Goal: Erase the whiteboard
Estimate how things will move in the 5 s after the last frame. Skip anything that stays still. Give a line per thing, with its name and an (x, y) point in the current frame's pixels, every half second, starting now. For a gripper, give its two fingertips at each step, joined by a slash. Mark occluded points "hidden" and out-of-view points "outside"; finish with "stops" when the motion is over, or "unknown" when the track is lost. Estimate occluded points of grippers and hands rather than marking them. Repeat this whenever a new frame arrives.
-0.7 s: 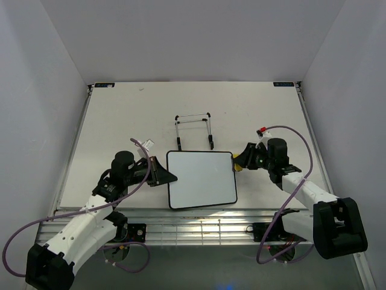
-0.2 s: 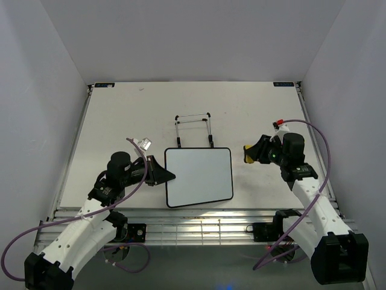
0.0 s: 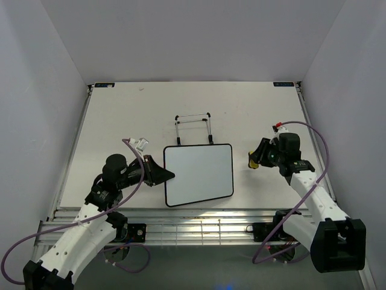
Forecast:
black-framed whiteboard: (199, 173) (194, 164) (194, 149) (191, 139) (189, 131) (195, 125) (199, 119) (200, 112) (200, 113) (199, 115) (194, 117)
yellow eraser: (253, 160) (254, 166) stops
robot's left gripper: (174, 174)/(174, 174) (170, 169)/(170, 169) (169, 154)/(170, 154) (182, 131)/(182, 131) (172, 117)/(172, 117) (173, 111)/(173, 111) (176, 104)/(176, 104) (177, 100)/(177, 100) (178, 102)/(178, 102) (175, 106)/(175, 106) (170, 112)/(170, 112)
robot's right gripper: (250, 156)/(256, 157) (250, 163)/(261, 166) (251, 155)/(265, 159) (246, 155)/(261, 155) (243, 154)/(256, 149) (242, 154)/(256, 150) (242, 154)/(256, 151) (241, 156)/(254, 154) stops

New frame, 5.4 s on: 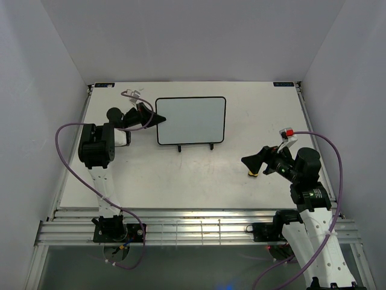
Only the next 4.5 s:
robot's left gripper: (164, 118)/(164, 119) (163, 121)/(163, 122) (163, 121)/(163, 122) (167, 128)/(167, 130) (166, 125)/(166, 130) (154, 122)/(155, 126) (119, 104)/(130, 103) (107, 136)/(125, 131) (104, 150)/(126, 149) (92, 155)/(115, 149)
robot's right gripper: (242, 158)/(256, 154) (242, 158)/(256, 154) (241, 160)/(254, 156) (240, 160)/(254, 156) (240, 160)/(254, 156) (239, 160)/(253, 158) (243, 161)/(258, 164) (260, 145)/(279, 147) (274, 154)/(296, 154) (275, 156)/(298, 156)

